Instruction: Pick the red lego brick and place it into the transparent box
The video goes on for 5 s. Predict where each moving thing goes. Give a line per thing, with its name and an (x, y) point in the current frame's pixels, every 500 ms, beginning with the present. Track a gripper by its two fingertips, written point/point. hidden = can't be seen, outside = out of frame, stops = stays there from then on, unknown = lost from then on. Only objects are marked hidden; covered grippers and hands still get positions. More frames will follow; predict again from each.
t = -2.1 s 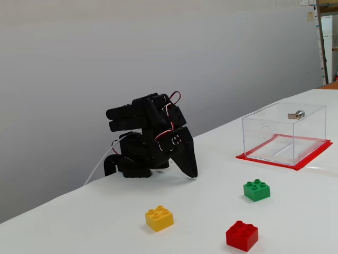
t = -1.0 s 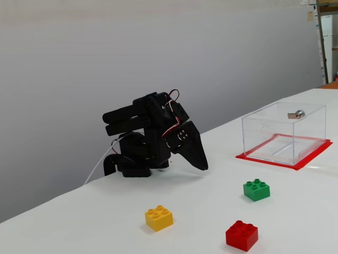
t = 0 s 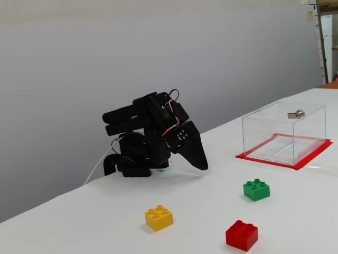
gripper: (201, 174)/(201, 174) (201, 174)/(201, 174) (201, 174)/(201, 174) (201, 174)/(201, 174) (212, 164)/(212, 164) (207, 153)/(207, 153) (212, 152)/(212, 152) (214, 152)/(214, 152) (218, 166)/(218, 166) (227, 186)/(227, 186) (219, 203)/(219, 203)

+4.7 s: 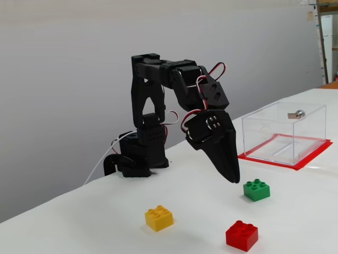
gripper: (225, 193)/(225, 193) (218, 212)/(218, 212) (214, 224)/(208, 227) (222, 223)/(203, 232) (226, 226)/(204, 240) (234, 235)/(214, 249) (235, 240)/outside (240, 240)/outside (240, 246)/outside (240, 246)/outside (235, 249)/outside

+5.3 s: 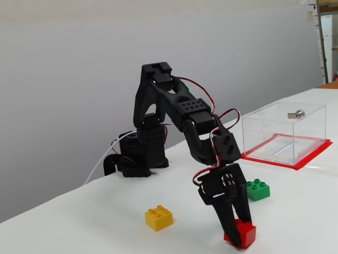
red lego brick: (240, 233) (239, 215) (247, 156) (255, 95) (270, 84) (276, 82) (279, 82) (282, 82) (285, 84) (286, 93) (293, 134)
gripper: (235, 249)/outside (240, 232)/(228, 239) (247, 176)/(237, 180) (256, 112)/(249, 112) (274, 99)/(272, 99) (281, 89)/(283, 90) (274, 93)/(280, 93) (277, 96)/(284, 95) (277, 98)/(284, 97) (274, 97)/(283, 97) (274, 97)/(285, 96)

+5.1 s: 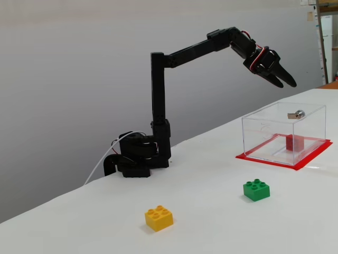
gripper: (274, 97)/(285, 96) (270, 100)/(271, 100) (267, 65)/(267, 65) (235, 55)/(235, 55) (205, 68)/(205, 68) (199, 94)/(199, 94) (205, 136)/(205, 136) (206, 170)/(206, 170) (199, 178)/(199, 178) (194, 179)/(194, 179) (194, 179)/(194, 179)

